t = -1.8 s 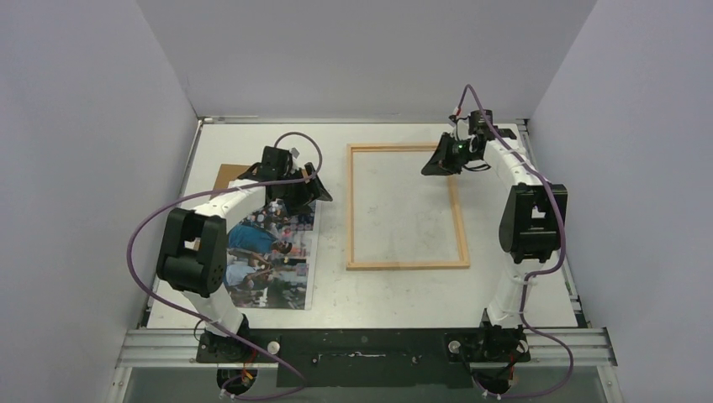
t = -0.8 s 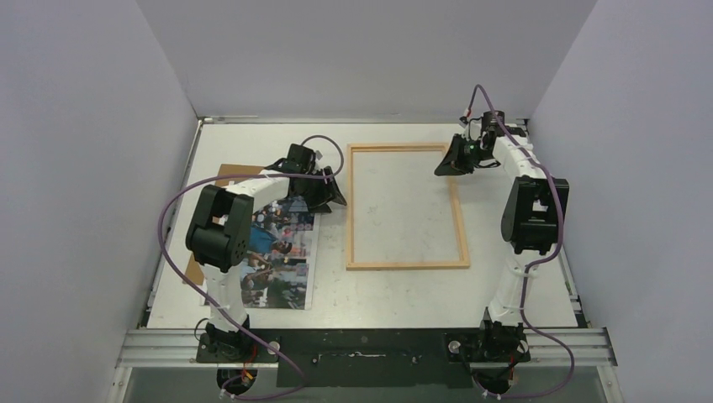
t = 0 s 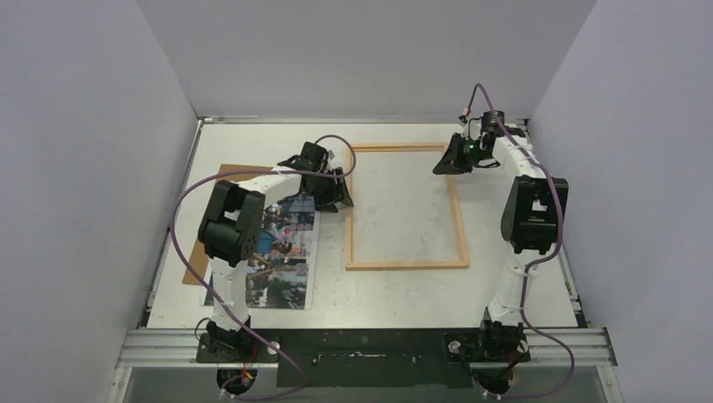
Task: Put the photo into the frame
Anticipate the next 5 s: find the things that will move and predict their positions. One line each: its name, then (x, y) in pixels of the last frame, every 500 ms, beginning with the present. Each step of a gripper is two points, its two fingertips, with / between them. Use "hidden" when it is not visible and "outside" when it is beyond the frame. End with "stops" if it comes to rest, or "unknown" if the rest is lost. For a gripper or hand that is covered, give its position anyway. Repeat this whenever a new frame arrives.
wooden picture frame: (405, 206) (401, 206) (384, 213) (379, 213) stops
clear plastic pane: (402, 205) (401, 200) (388, 200) (379, 193) (359, 167) (339, 183) (343, 204) (360, 208) (373, 209) stops
robot's left gripper: (338, 210)/(352, 205) (343, 208)/(347, 208) (327, 210)/(331, 210) (313, 194)/(325, 189) (265, 186)/(278, 177) (250, 199)/(263, 189) (255, 209)/(267, 199) (277, 201)/(289, 191) (297, 201)/(309, 192) (306, 203)/(318, 194) (310, 203)/(320, 195)
robot's right gripper: (433, 172)/(435, 172) (438, 155)/(440, 156) (428, 147)/(430, 148) (407, 131)/(408, 133) (380, 100)/(381, 102) (366, 119)/(367, 121) (366, 166)/(367, 167) (392, 174)/(394, 176) (402, 183)/(404, 184) (403, 192)/(405, 193) (406, 186)/(407, 187)

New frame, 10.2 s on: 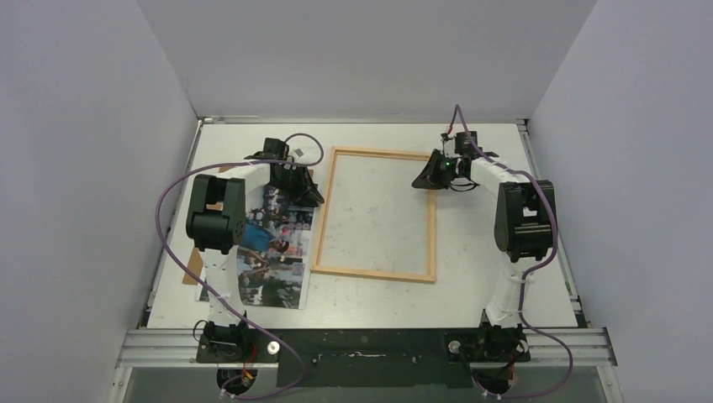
robot's left gripper: (319, 204)/(324, 201) (319, 204)/(324, 201) (319, 204)/(324, 201) (319, 205)/(324, 201) (318, 205)/(324, 201) (317, 203)/(327, 197) (324, 204)/(334, 196) (325, 203)/(336, 196) (325, 207)/(338, 200) (294, 199)/(308, 190) (269, 231)/(277, 225)
robot's right gripper: (412, 185)/(414, 186) (411, 184)/(413, 185) (407, 181)/(416, 188) (410, 186)/(424, 195) (423, 186)/(439, 195) (430, 190)/(449, 199) (421, 199)/(440, 209) (419, 199)/(436, 210) (423, 193)/(440, 204) (394, 167)/(415, 176) (313, 197)/(330, 201)

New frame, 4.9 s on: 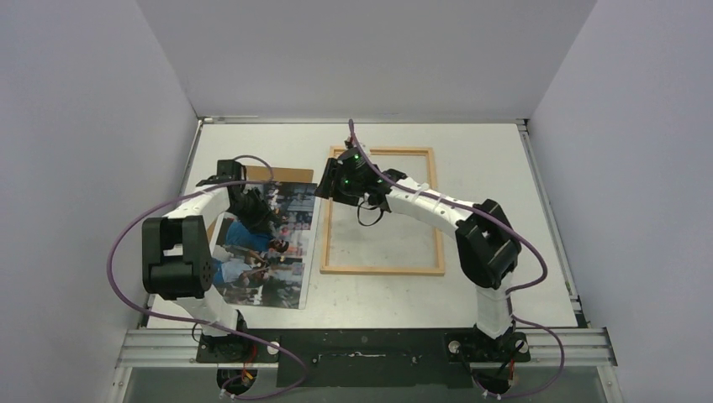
colour photo with white back: (263, 243) (263, 243) (263, 243) (263, 243) (261, 242) (261, 242) (259, 240) (257, 239) (261, 236) (295, 211) (348, 176)
robot's left gripper: (271, 229)/(279, 222) (264, 239)/(271, 232) (264, 239)/(271, 232) (266, 239)/(273, 232) (267, 239)/(273, 233) (267, 239)/(273, 232) (267, 239)/(273, 232) (266, 239)/(273, 232) (262, 236)/(270, 228) (245, 200)/(259, 190) (287, 179)/(307, 175)
robot's right gripper: (317, 193)/(334, 197) (295, 216)/(313, 221) (298, 223)/(317, 229) (300, 223)/(321, 230) (292, 219)/(312, 229) (292, 217)/(310, 231) (289, 213)/(302, 228) (292, 218)/(296, 221) (294, 218)/(296, 219) (318, 189)/(321, 190) (371, 148)/(374, 149)

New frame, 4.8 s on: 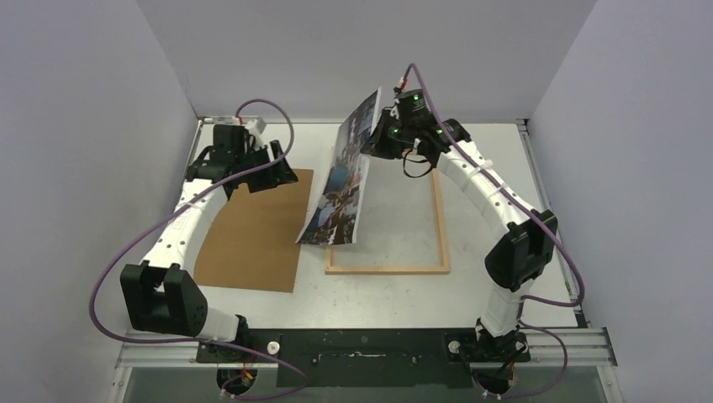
colour photo with white back: (343, 177) (359, 175) (374, 174) (380, 174) (380, 175) (380, 177) (381, 179) (383, 180) (387, 170) (370, 148) (360, 196)
robot's left gripper: (276, 183)/(296, 178) (325, 165)/(351, 177) (372, 159)/(393, 188) (370, 160)/(387, 182) (374, 169)/(380, 176) (375, 174)/(377, 176) (373, 173)/(377, 178) (374, 174)/(376, 176) (364, 160)/(366, 161) (339, 143)/(340, 143) (323, 187)/(324, 185)
robot's right gripper: (362, 151)/(364, 152) (398, 149)/(401, 150) (409, 138)/(411, 140) (412, 134)/(414, 136) (412, 137)/(414, 139) (410, 139)/(412, 141) (410, 139)/(412, 141) (400, 129)/(417, 150) (427, 98)/(440, 127) (437, 94)/(452, 122) (457, 143)/(478, 164)

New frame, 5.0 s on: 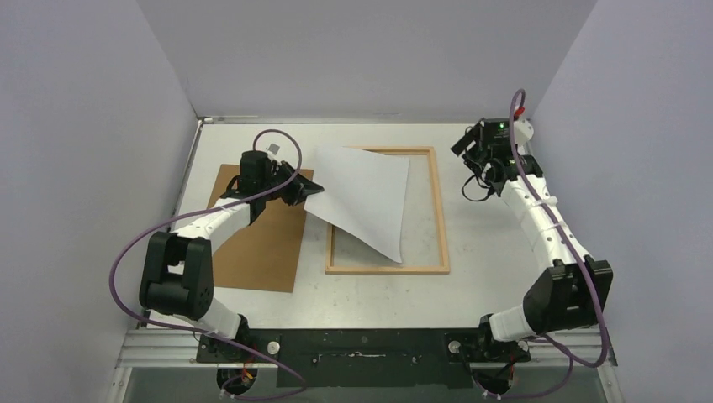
wooden picture frame: (385, 209) (385, 209) (383, 209) (376, 209) stops
clear plastic pane: (385, 209) (385, 209) (383, 209) (376, 209) (372, 208) (372, 208) (372, 208) (372, 208) (371, 208) (371, 208) hidden
robot's left gripper: (322, 188)/(323, 187) (321, 194)/(322, 193) (322, 196)/(323, 195) (324, 201)/(324, 199) (330, 204)/(331, 202) (332, 207)/(332, 205) (332, 212)/(333, 211) (333, 212)/(334, 210) (329, 217)/(333, 206) (316, 216)/(328, 198) (291, 214)/(308, 200)
robot's right gripper: (458, 149)/(479, 169) (456, 209)/(466, 218) (446, 224)/(456, 232) (431, 226)/(441, 234) (431, 226)/(441, 234) (431, 226)/(441, 234) (431, 226)/(441, 234) (431, 225)/(442, 234) (431, 225)/(442, 234) (438, 228)/(451, 237) (436, 200)/(451, 210)

